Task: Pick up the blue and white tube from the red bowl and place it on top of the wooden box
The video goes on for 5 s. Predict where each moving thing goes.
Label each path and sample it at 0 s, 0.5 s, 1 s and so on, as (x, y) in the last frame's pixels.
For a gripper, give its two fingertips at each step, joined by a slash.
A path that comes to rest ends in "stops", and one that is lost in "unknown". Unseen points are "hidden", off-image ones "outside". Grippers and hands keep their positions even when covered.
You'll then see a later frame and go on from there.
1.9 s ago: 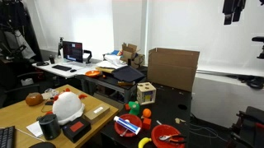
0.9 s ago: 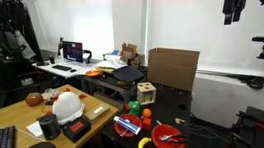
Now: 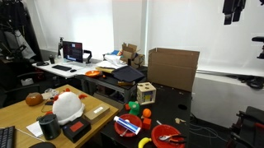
gripper: (234, 22)/(227, 24) (234, 22)/(227, 24) (233, 22)/(226, 25) (215, 33)/(208, 35) (185, 52)/(177, 54) (165, 69)/(155, 72) (147, 79)/(137, 83) (137, 89)/(127, 95) (134, 98)/(126, 106) (132, 105)/(124, 113) (129, 114)/(121, 122)

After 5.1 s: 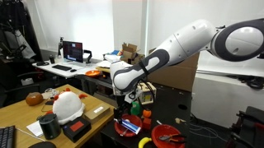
blue and white tube: (127, 125) (127, 125) (127, 125) (127, 125) (127, 125) (127, 126) (126, 119) (127, 103) (135, 96) (143, 93) (149, 91)
gripper: (129, 115)/(121, 123) (127, 112)/(119, 119) (127, 115)/(119, 122) (127, 115)/(119, 123) (126, 117)/(120, 123) (124, 121)/(122, 123) (122, 117)/(121, 117) (123, 98)/(122, 99) (130, 91)/(129, 92) (140, 88)/(139, 88) (149, 89)/(148, 90)

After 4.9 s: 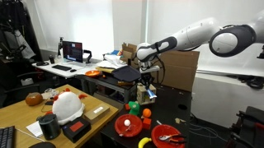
blue and white tube: (150, 92) (147, 88) (146, 84) (147, 82) (150, 80) (147, 81) (144, 82) (144, 86) stops
gripper: (148, 89)/(147, 90) (147, 86)/(146, 86) (145, 81)/(144, 81) (147, 79)/(146, 79) (151, 76)/(150, 76) (147, 78)/(146, 78) (145, 78)/(144, 78) (147, 78)/(143, 78) (148, 76)/(139, 75) (143, 74)/(132, 74) (145, 70)/(135, 71)

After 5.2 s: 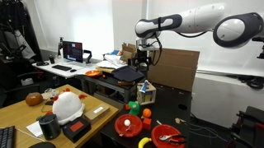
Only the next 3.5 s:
gripper: (147, 71)/(137, 72) (151, 74)/(141, 75) (156, 76)/(145, 78) (160, 76)/(148, 79) (161, 75)/(149, 77) (168, 76)/(156, 79) (182, 80)/(171, 83) (203, 85)/(197, 91)

